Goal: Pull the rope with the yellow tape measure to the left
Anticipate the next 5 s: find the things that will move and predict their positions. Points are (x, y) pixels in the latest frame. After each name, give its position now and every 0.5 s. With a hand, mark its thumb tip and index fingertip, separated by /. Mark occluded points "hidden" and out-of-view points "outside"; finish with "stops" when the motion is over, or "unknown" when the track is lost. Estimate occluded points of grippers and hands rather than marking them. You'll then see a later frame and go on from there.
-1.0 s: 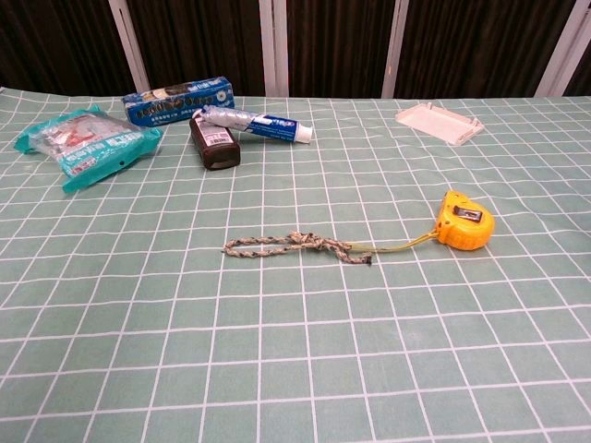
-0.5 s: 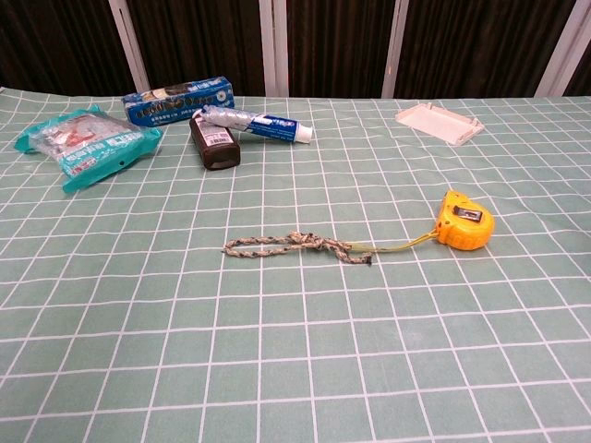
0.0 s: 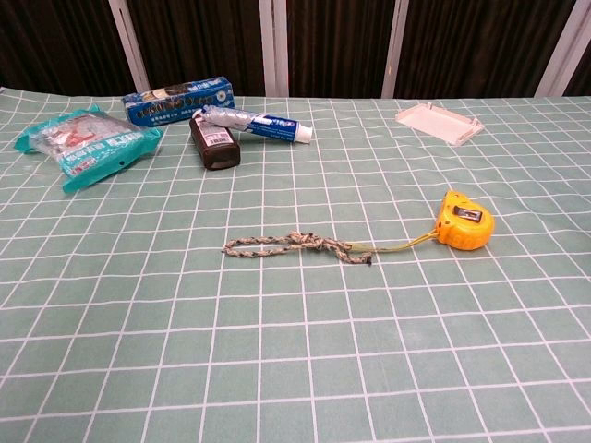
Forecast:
yellow tape measure: (464, 222) (464, 222) (464, 222) (464, 222) (464, 222) (464, 222) (464, 222) (464, 222) (426, 224) (329, 227) (209, 231)
knotted braided rope: (299, 246) (299, 246) (299, 246) (299, 246) (299, 246) (299, 246) (299, 247) (295, 244) (251, 222) (150, 180) (46, 164)
left robot hand: outside outside (128, 204)/(166, 143) (190, 215)/(212, 177) (247, 242)/(257, 224) (264, 255)/(271, 242) (261, 262)/(265, 251) (256, 254)/(258, 246) (212, 222)/(213, 215) (107, 169)/(109, 161) outside

